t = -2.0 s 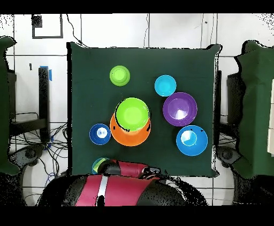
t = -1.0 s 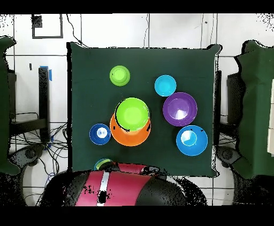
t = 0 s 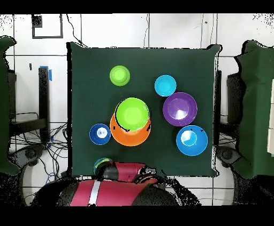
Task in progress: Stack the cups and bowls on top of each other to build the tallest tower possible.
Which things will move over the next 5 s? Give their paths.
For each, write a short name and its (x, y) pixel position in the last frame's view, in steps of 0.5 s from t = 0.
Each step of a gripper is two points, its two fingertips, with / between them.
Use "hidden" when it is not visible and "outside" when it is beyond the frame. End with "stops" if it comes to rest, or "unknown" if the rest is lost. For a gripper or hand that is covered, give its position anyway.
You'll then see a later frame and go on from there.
teal bowl: (104, 169) (104, 163) (104, 158) (104, 156) (107, 154) (110, 139) (111, 117) (113, 107) (111, 101) (102, 102) (101, 102)
yellow-green cup: (104, 168) (104, 162) (104, 157) (105, 155) (108, 153) (110, 145) hidden (114, 107) (111, 103) (102, 103) (102, 104)
large green bowl: (132, 114) (132, 114) (132, 114) (132, 114) (132, 114) (132, 114) (132, 114) (132, 114) (124, 114) stops
gripper: (115, 167)/(115, 167) (115, 165)/(115, 165) (115, 161)/(115, 161) (117, 160)/(117, 160) (121, 159)/(121, 159) (124, 139)/(124, 139) (125, 120)/(125, 120) (128, 108)/(128, 108) (124, 102)/(124, 102) (115, 102)/(115, 102) (116, 102)/(116, 102)

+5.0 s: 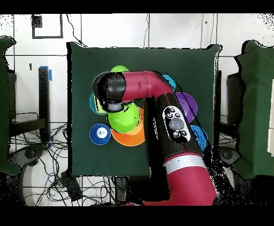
teal bowl: (101, 102) (98, 101) (94, 97) (92, 94) (94, 92) (96, 93) stops
yellow-green cup: (102, 104) (99, 103) (95, 98) (93, 95) (94, 93) (96, 94) stops
gripper: (116, 102)/(116, 102) (114, 101)/(114, 101) (109, 97)/(109, 97) (107, 92)/(107, 92) (107, 92)/(107, 92) (108, 93)/(108, 93) (108, 94)/(108, 94) (108, 93)/(111, 93) (107, 90)/(114, 90) (107, 90)/(115, 90) (106, 86)/(114, 86)

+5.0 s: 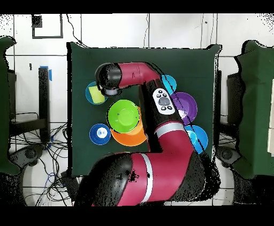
gripper: (106, 86)/(114, 86) (103, 81)/(112, 81) (103, 79)/(113, 79) (102, 86)/(112, 85) (106, 91)/(116, 91) (114, 91)/(124, 91) (117, 93)/(126, 93) (117, 100)/(126, 100) (116, 105)/(125, 104) (116, 105)/(125, 104) (113, 105)/(122, 104)

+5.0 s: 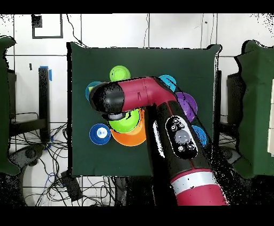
gripper: (113, 105)/(122, 104) (110, 105)/(120, 104) (110, 108)/(119, 107) (109, 111)/(118, 109) (107, 111)/(116, 110) (107, 112)/(116, 110) (109, 111)/(115, 110) (112, 110)/(112, 110) (111, 110)/(111, 110) (107, 112)/(115, 110) (106, 112)/(115, 110)

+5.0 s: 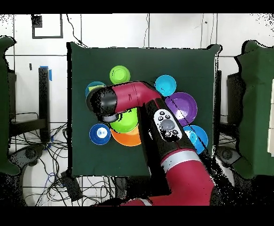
large orange bowl: (131, 126) (131, 126) (131, 126) (131, 126) (131, 126) (131, 126) (129, 127) (126, 127) stops
gripper: (106, 112)/(115, 110) (105, 112)/(113, 111) (102, 113)/(111, 112) (102, 115)/(110, 113) (102, 117)/(110, 115) (102, 116)/(110, 115) (106, 114)/(107, 113) (108, 111)/(109, 111) (108, 111)/(109, 111) (108, 111)/(109, 111) (110, 110)/(111, 110)

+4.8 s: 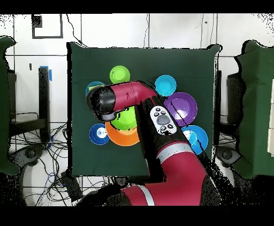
large green bowl: (125, 113) (130, 111) (134, 108) (135, 108) (135, 110) (134, 112) (126, 112) (122, 112) stops
gripper: (108, 111)/(110, 111) (113, 108)/(114, 108) (119, 104)/(119, 104) (119, 105)/(119, 105) (119, 107)/(119, 107) (118, 110)/(118, 110) (115, 110)/(124, 109) (115, 108)/(124, 107) (115, 108)/(124, 107) (115, 109)/(124, 108) (125, 99)/(133, 99)

